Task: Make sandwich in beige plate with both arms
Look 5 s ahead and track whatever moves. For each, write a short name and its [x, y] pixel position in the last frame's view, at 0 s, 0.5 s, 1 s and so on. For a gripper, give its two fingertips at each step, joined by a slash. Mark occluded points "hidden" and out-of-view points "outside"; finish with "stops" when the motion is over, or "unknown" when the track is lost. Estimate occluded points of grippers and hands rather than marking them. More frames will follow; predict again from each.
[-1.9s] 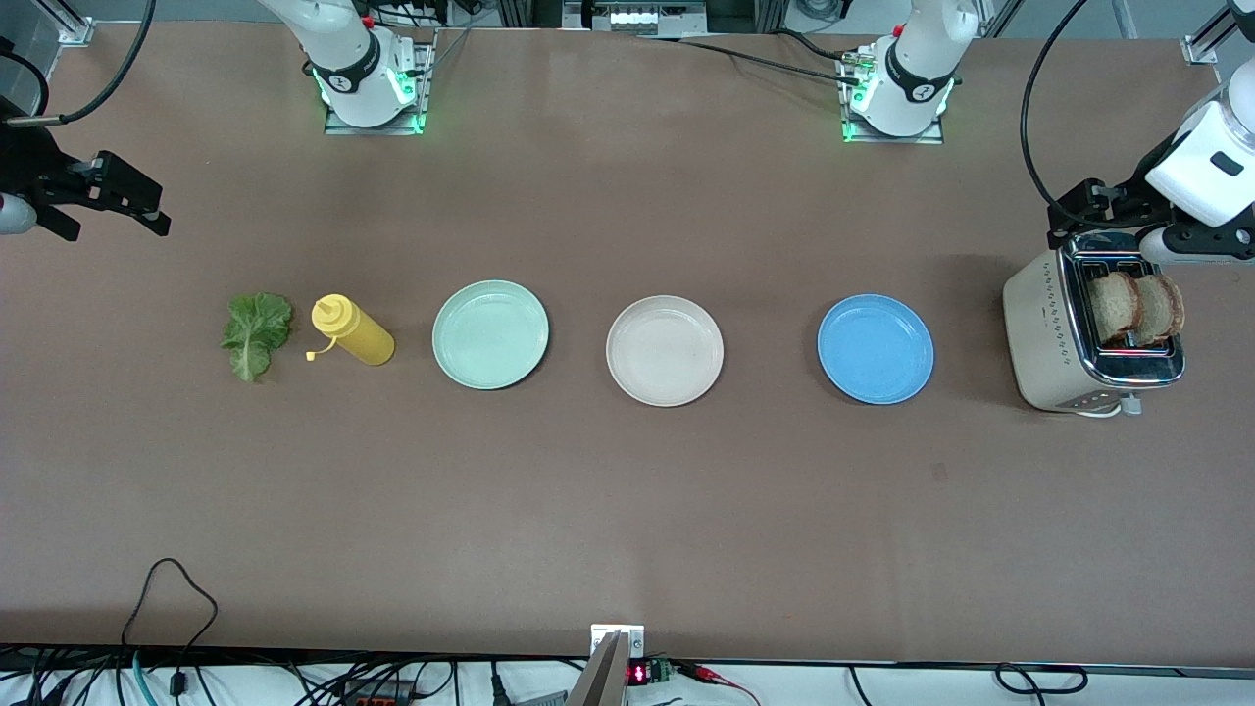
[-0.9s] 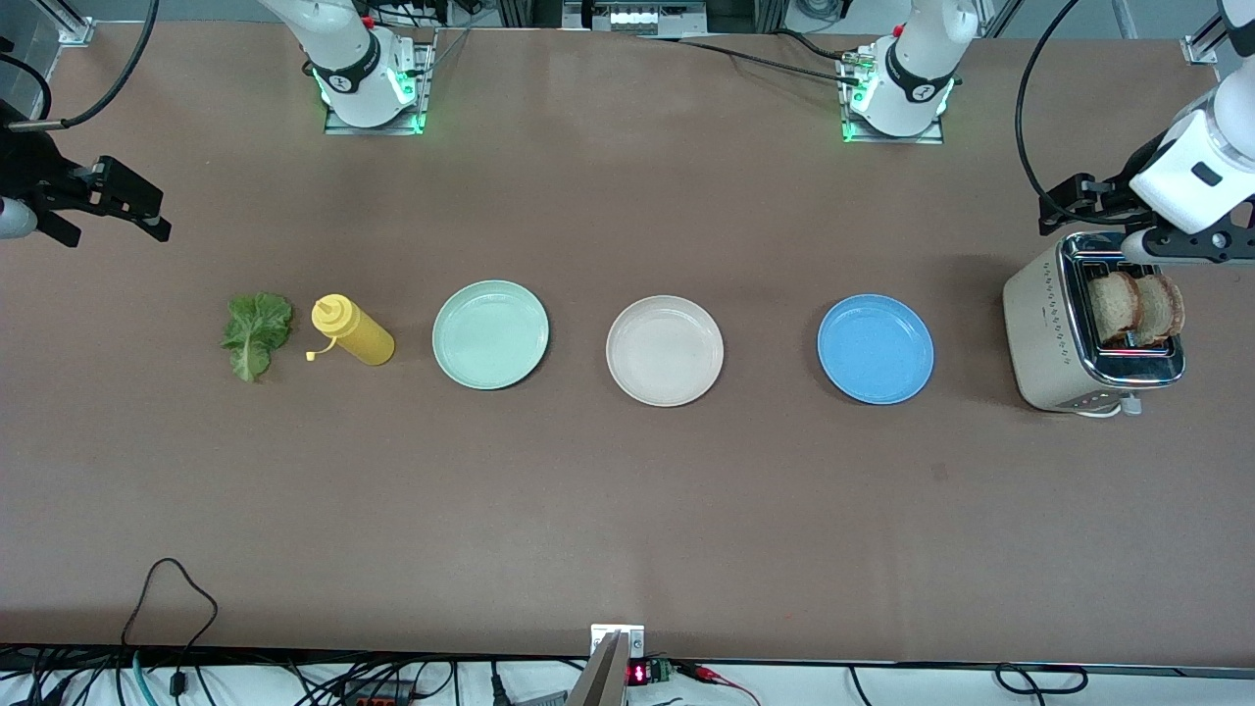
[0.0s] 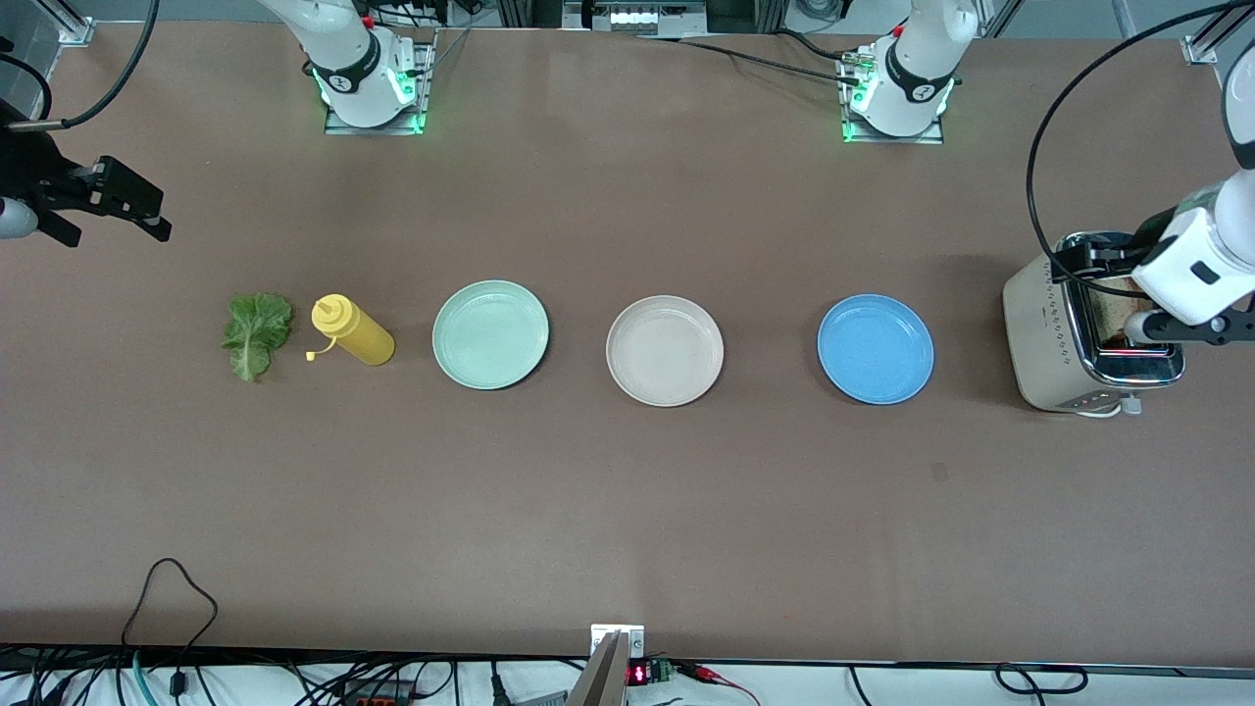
bread slice: [1108, 308] [1108, 308] [1108, 308] [1108, 308] [1108, 308] [1113, 305] [1129, 298] [1059, 305] [881, 297] [749, 313] [674, 335]
robot's left gripper: [1057, 274]/[1136, 273] [1126, 283]/[1201, 285] [1121, 309]/[1191, 315] [1102, 302]/[1167, 309] [1104, 300]/[1133, 304] [1123, 297]/[1130, 298] [1159, 275]/[1167, 277] [1102, 281]/[1110, 283] [897, 281]/[901, 284] [751, 304]/[755, 306] [691, 330]/[694, 331]

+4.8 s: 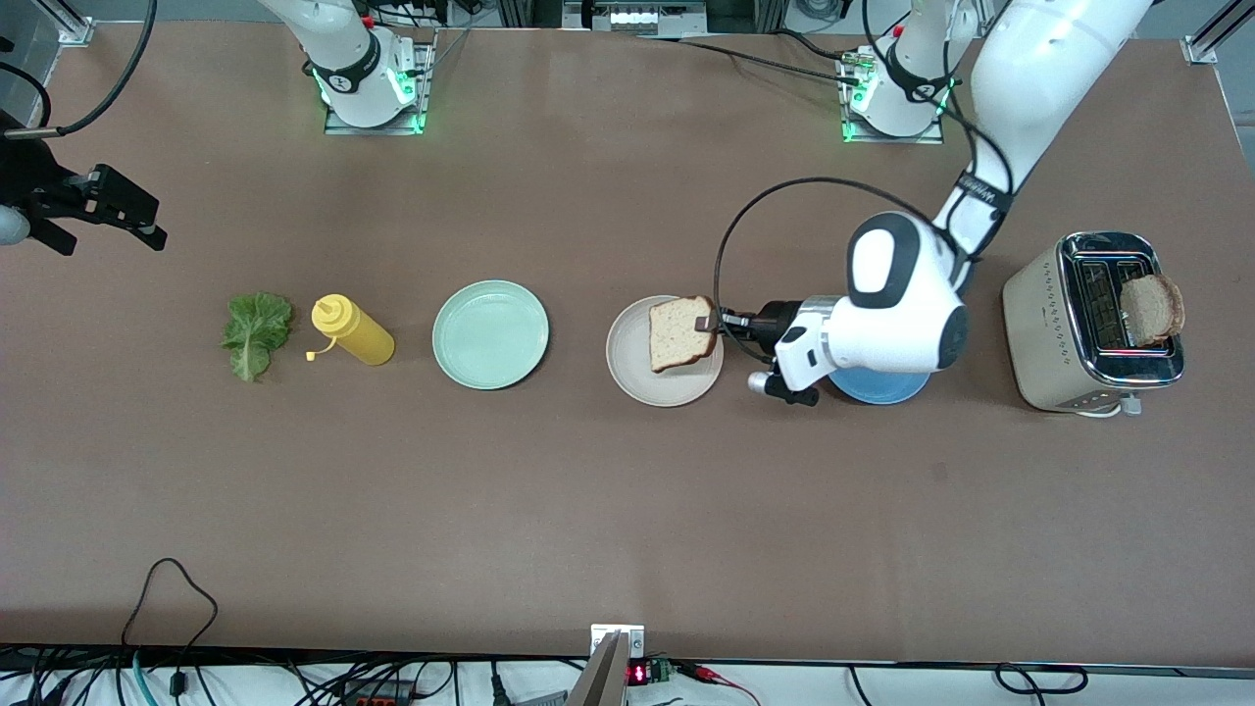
robot's left gripper: [698, 325]/[701, 326] [679, 331]/[681, 333] [678, 333]/[680, 334] [675, 336]/[685, 341] [707, 320]/[737, 345] [784, 314]/[830, 341] [919, 335]/[984, 362] [1029, 306]/[1108, 323] [1081, 274]/[1163, 282] [1070, 257]/[1151, 265] [1066, 254]/[1147, 262]
robot's right gripper: [75, 248]/[159, 244] [88, 261]/[168, 259] [132, 277]/[205, 268] [120, 289]/[175, 254] [154, 328]/[179, 277] [234, 350]/[249, 293] [294, 356]/[306, 304] [330, 360]/[342, 309] [358, 363]/[369, 312] [370, 360]/[380, 310] [381, 353]/[387, 317]

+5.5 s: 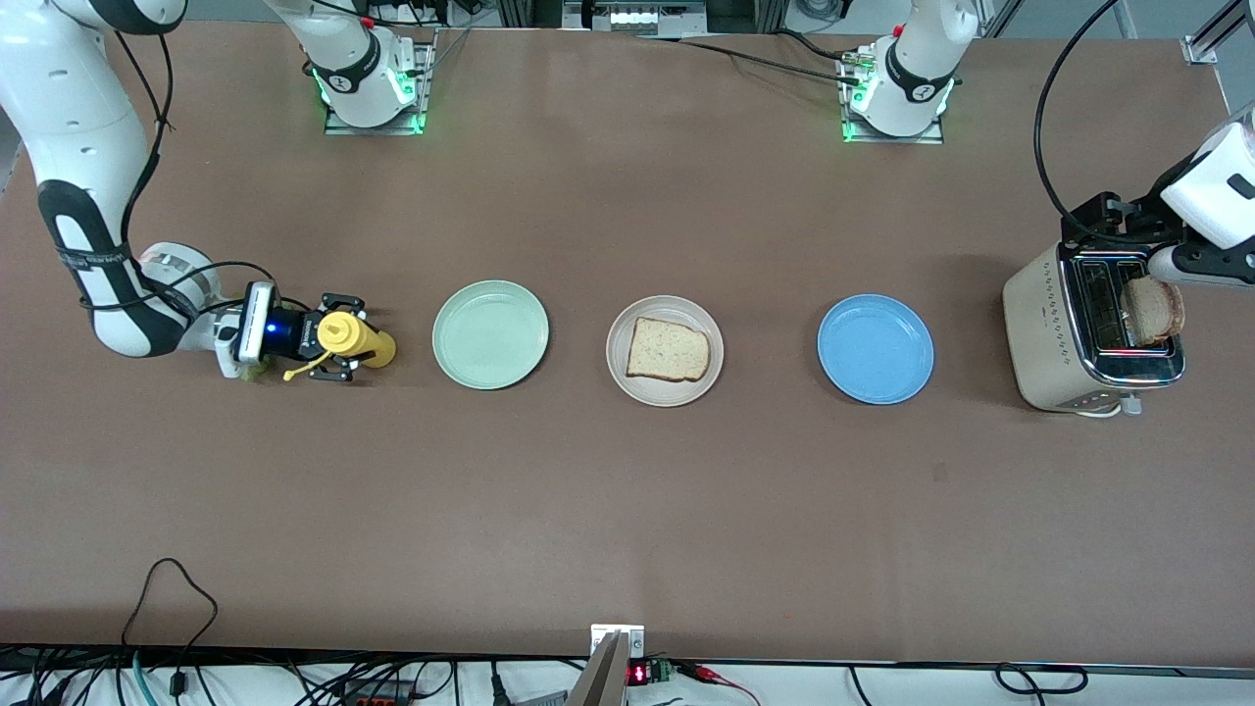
yellow mustard bottle: [359, 341] [357, 356] [401, 369] [460, 371] [506, 364] [534, 348] [559, 336] [576, 334] [594, 331] [553, 347] [508, 364]
robot's right gripper: [380, 354]/[384, 330] [378, 374]/[383, 349] [416, 391]/[423, 366] [462, 394]/[471, 370] [499, 390]/[509, 367] [532, 371]/[540, 351] [545, 360]/[550, 341] [573, 354]/[574, 336] [584, 358]/[583, 341] [576, 365]/[579, 348] [502, 387]/[513, 366]

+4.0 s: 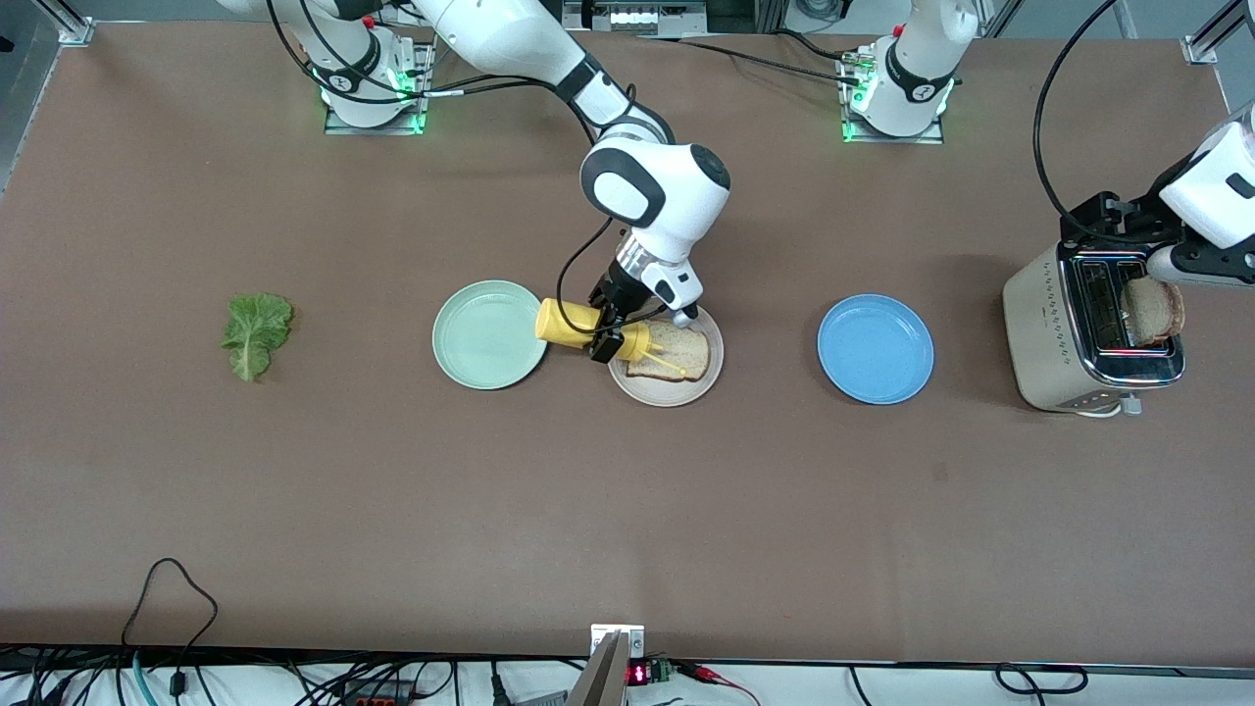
yellow mustard bottle: [594, 331] [552, 348] [506, 364] [416, 379] [361, 358] [329, 339] [332, 324] [337, 324] [348, 324] stops
robot's right gripper: [584, 358]/[583, 341] [575, 365]/[578, 348] [499, 388]/[511, 366] [402, 397]/[415, 370] [367, 379]/[373, 352] [355, 363]/[359, 338] [359, 339]/[362, 317] [357, 337]/[361, 317] [370, 334]/[374, 314] [365, 342]/[372, 305] [337, 355]/[349, 305]

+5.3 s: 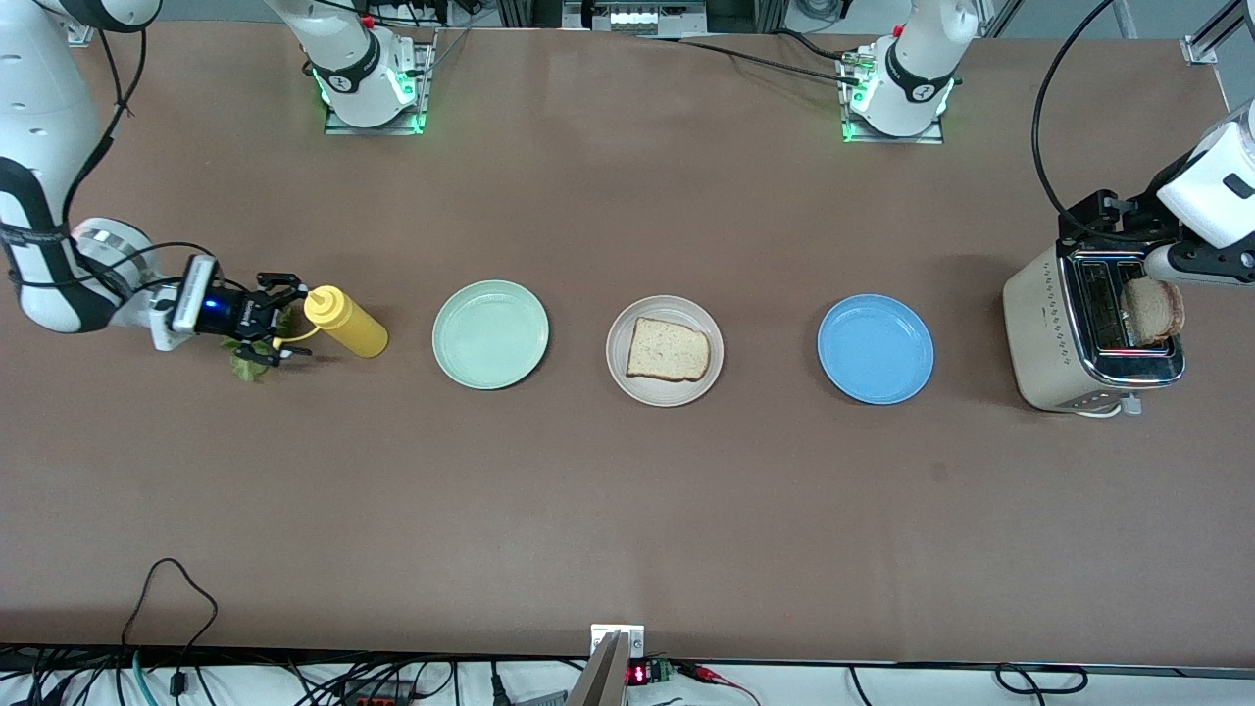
green lettuce leaf: [255, 331] [255, 331] [255, 331] [255, 331] [255, 331] [255, 331] [256, 330] [257, 330] [239, 329] [213, 329] [187, 310]
robot's right gripper: [310, 349]/[322, 299] [237, 340]/[248, 287] [165, 357]/[180, 299] [138, 355]/[162, 299] [128, 352]/[179, 322] [178, 362]/[232, 353] [223, 367]/[274, 361] [233, 367]/[257, 363] [240, 368]/[242, 367] [201, 364]/[204, 363] [188, 341]/[190, 340]

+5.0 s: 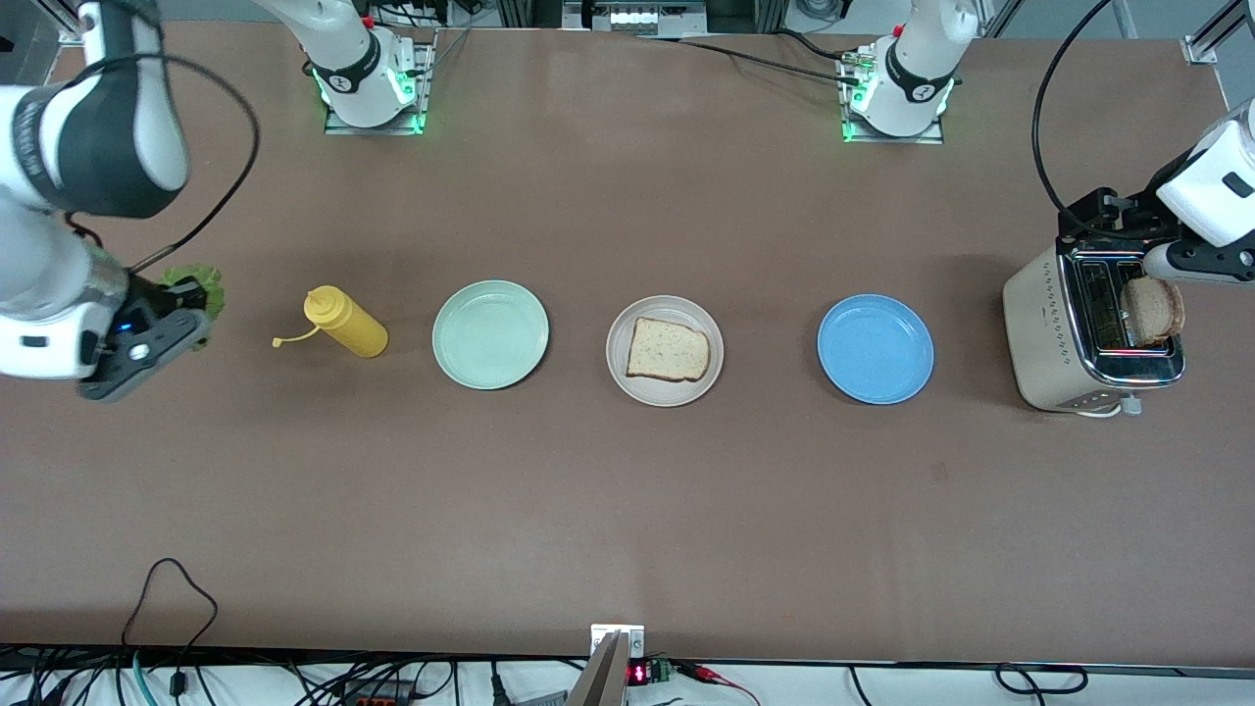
green lettuce leaf: [184, 308] hidden hidden hidden hidden [651, 358] [659, 363] stops
robot's left gripper: [1061, 248]/[1141, 255] [1061, 248]/[1141, 255] [1061, 248]/[1141, 255] [1061, 248]/[1141, 255] [1061, 248]/[1141, 255] [1061, 248]/[1141, 255] [1061, 248]/[1141, 255] [1061, 248]/[1141, 255] [1081, 257]/[1159, 260] [1140, 291]/[1210, 290] [1164, 324]/[1230, 329]
robot's right gripper: [195, 340]/[198, 339] [353, 321]/[354, 319] [496, 336]/[496, 333] [596, 376]/[597, 374] [656, 373]/[657, 371] [676, 376]/[677, 375] [686, 376]/[701, 360] [661, 372]/[705, 334] [540, 385]/[598, 353] [412, 388]/[480, 367] [256, 379]/[329, 372]

